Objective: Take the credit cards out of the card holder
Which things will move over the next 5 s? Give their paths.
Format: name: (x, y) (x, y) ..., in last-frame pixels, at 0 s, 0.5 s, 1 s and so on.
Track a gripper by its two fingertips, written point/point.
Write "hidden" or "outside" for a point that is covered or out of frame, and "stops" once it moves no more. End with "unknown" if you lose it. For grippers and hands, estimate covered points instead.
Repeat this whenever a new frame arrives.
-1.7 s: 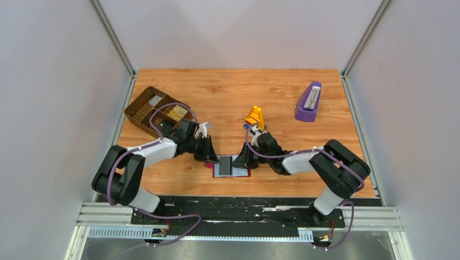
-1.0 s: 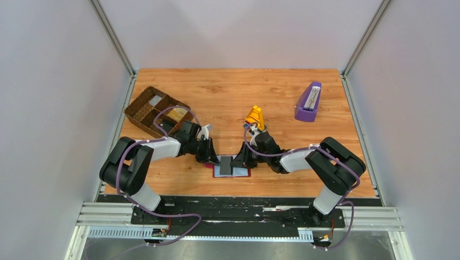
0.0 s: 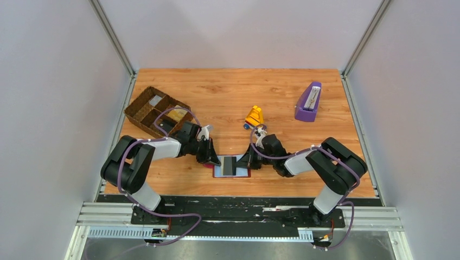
black credit card: (229, 166) (236, 163) (236, 155) (235, 150) (231, 151) (229, 151) (228, 152) (229, 147) (233, 138) (239, 141) (238, 150)
robot's left gripper: (220, 165)/(221, 164) (219, 164)/(221, 163) (221, 146)/(226, 143) (220, 145)/(226, 139) (219, 152)/(224, 146) (222, 150)/(222, 150) (222, 151)/(222, 151) (221, 145)/(221, 145) (225, 134)/(225, 134) (229, 140)/(229, 140) (229, 150)/(229, 150)
robot's right gripper: (235, 164)/(235, 164) (242, 159)/(242, 159) (244, 151)/(244, 151) (239, 155)/(239, 155) (232, 156)/(232, 156) (228, 159)/(229, 158) (241, 151)/(252, 143) (245, 155)/(254, 149) (240, 144)/(247, 144) (251, 131)/(257, 126) (237, 148)/(240, 144)

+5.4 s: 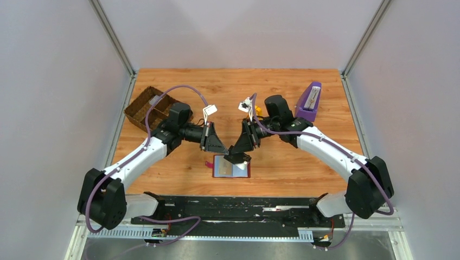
black credit card: (238, 159) (239, 148) (240, 131) (241, 128) (241, 130) (240, 138) (238, 143) (236, 144) (236, 130) (234, 121) (231, 115)
robot's left gripper: (229, 153)/(229, 153) (227, 148)/(229, 148) (227, 140)/(230, 139) (233, 132)/(234, 131) (233, 133)/(233, 133) (229, 143)/(229, 143) (226, 152)/(226, 152) (225, 149)/(226, 149) (216, 131)/(218, 130) (217, 123)/(218, 120) (217, 119)/(217, 118)
robot's right gripper: (232, 151)/(233, 149) (231, 146)/(231, 146) (242, 120)/(242, 120) (248, 114)/(248, 114) (244, 124)/(246, 125) (251, 127)/(258, 123) (245, 140)/(247, 136) (243, 138)/(243, 138) (246, 125)/(246, 125) (243, 116)/(243, 116) (242, 116)/(242, 116)

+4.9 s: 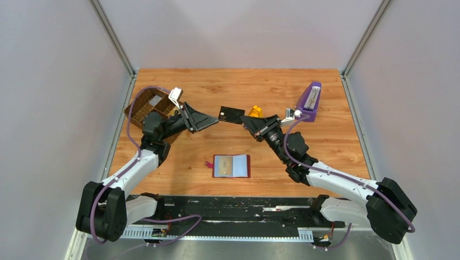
black credit card: (231, 115) (229, 116) (215, 110) (187, 111) (171, 115) (166, 117) (161, 119) (162, 123) stops
robot's left gripper: (218, 119)/(217, 118) (219, 119)/(219, 119) (209, 110)/(209, 110) (182, 112)/(182, 112) (165, 118)/(165, 118) (160, 122)/(160, 122) (154, 116)/(154, 116) (156, 121)/(156, 121) (158, 125)/(159, 124) (158, 127)/(162, 125) (159, 125)/(163, 123)
robot's right gripper: (242, 116)/(242, 116) (239, 118)/(239, 118) (245, 125)/(251, 129) (252, 144)/(262, 144) (250, 153)/(264, 151) (251, 151)/(266, 147) (252, 149)/(266, 144) (253, 147)/(267, 143) (254, 144)/(269, 141) stops

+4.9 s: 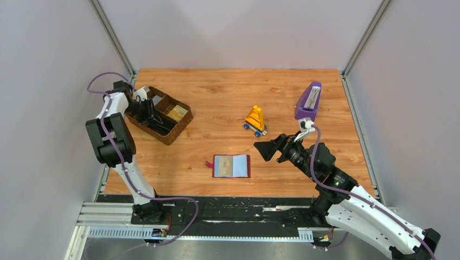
robot's left gripper: (159, 125)/(163, 123) (158, 126)/(164, 123) (157, 125)/(164, 121) (159, 119)/(167, 116) (192, 124)/(199, 124) (204, 147)/(210, 147) (207, 159)/(214, 159) (212, 164)/(214, 164) (218, 159)/(218, 159) stops
robot's right gripper: (255, 143)/(270, 141) (256, 143)/(270, 140) (256, 142)/(270, 140) (252, 145)/(268, 145) (244, 157)/(249, 157) (233, 160)/(241, 162) (231, 159)/(241, 160) (231, 157)/(242, 158) (229, 160)/(241, 161) (227, 166)/(238, 167) (225, 169)/(236, 169)

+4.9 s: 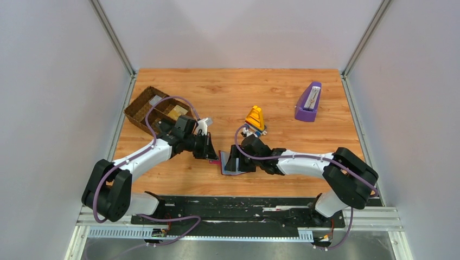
robot's left gripper: (219, 159)/(219, 159) (218, 160)/(218, 160) (216, 162)/(216, 162) (210, 158)/(212, 158) (214, 152)/(219, 151) (221, 155)/(225, 154) (224, 158)/(228, 157) (226, 160)/(231, 159) (228, 160)/(233, 159) (231, 162)/(233, 161) (230, 161)/(230, 161)
robot's right gripper: (226, 168)/(237, 168) (227, 167)/(237, 167) (234, 161)/(241, 161) (242, 156)/(248, 157) (239, 157)/(244, 157) (239, 157)/(242, 157) (240, 160)/(243, 160) stops

